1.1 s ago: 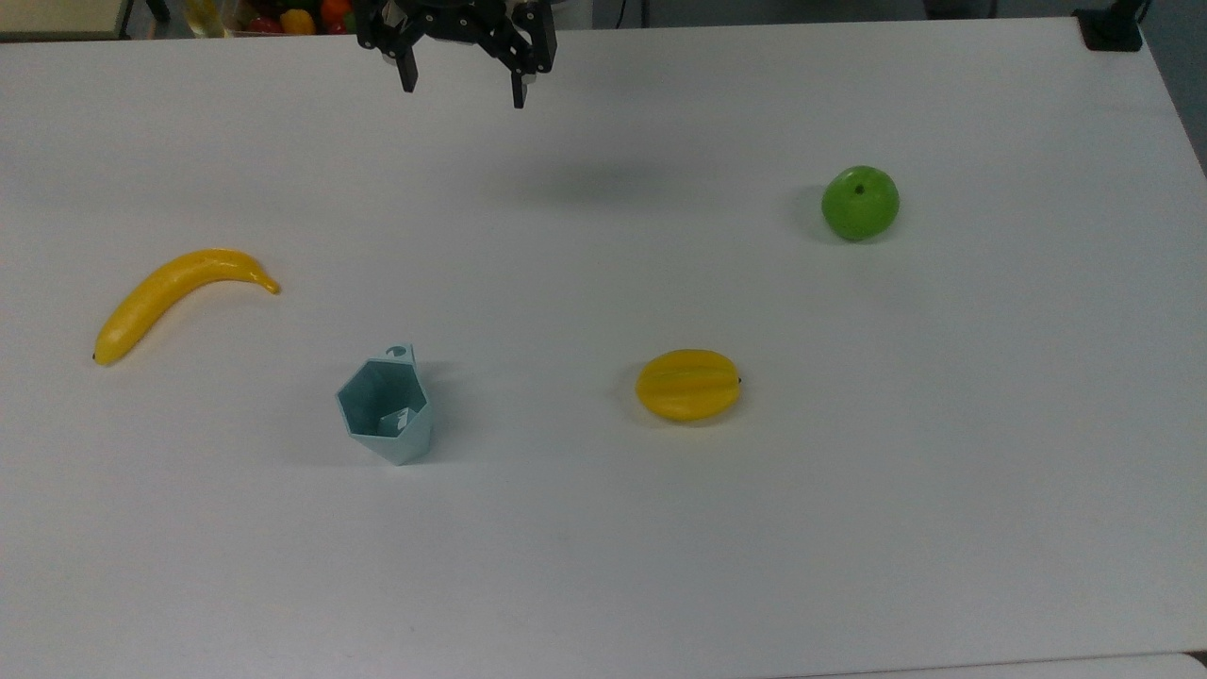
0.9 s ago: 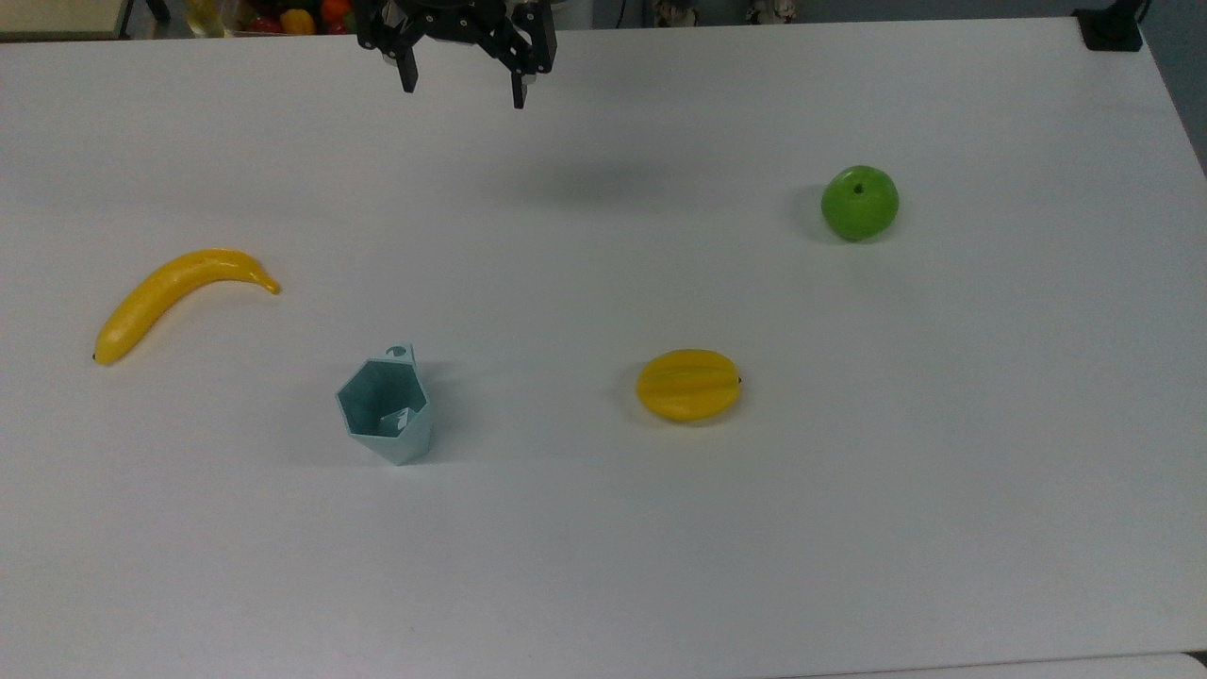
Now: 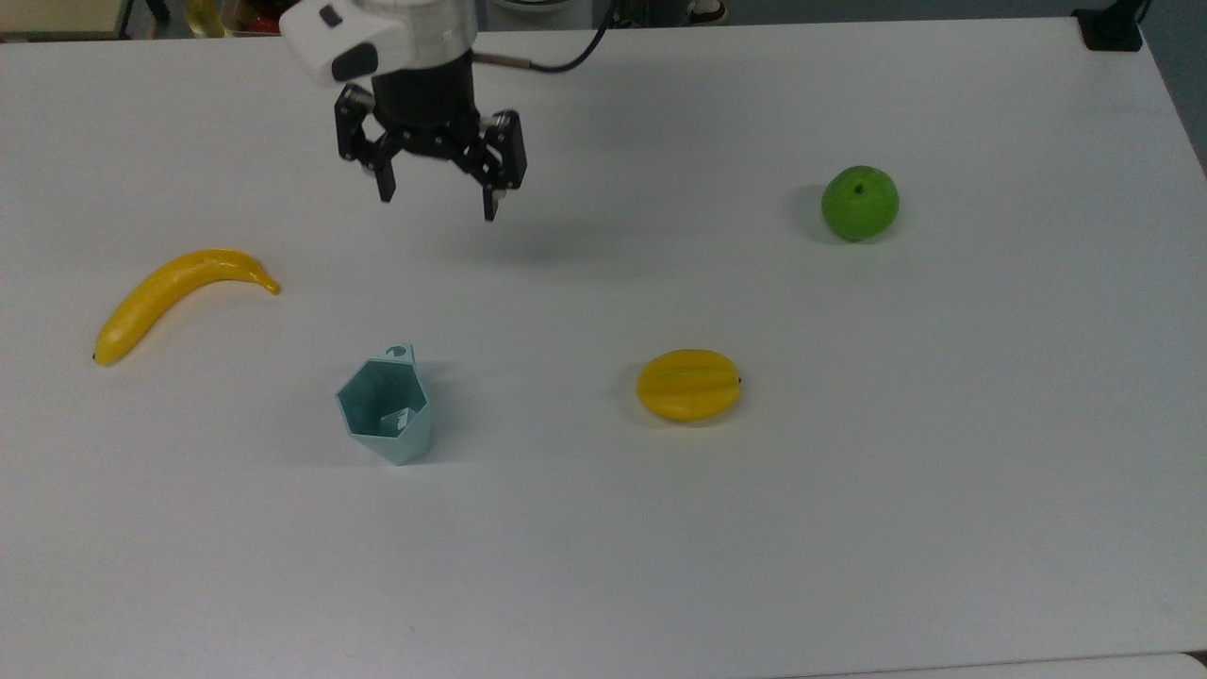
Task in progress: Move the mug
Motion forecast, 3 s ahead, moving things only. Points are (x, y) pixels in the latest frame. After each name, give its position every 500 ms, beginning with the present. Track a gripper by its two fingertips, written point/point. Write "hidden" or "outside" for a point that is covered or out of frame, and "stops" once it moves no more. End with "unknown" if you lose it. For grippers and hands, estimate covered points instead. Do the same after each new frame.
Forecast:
light blue hexagonal mug: (389, 405) (389, 405) (390, 405) (392, 398) (468, 277) (517, 224) (526, 226)
gripper: (391, 198)/(485, 214) (374, 325)/(460, 342) (391, 375)/(435, 384) (403, 375)/(423, 379) (458, 230)/(480, 233) (520, 189)/(540, 190) (499, 184)/(559, 187)

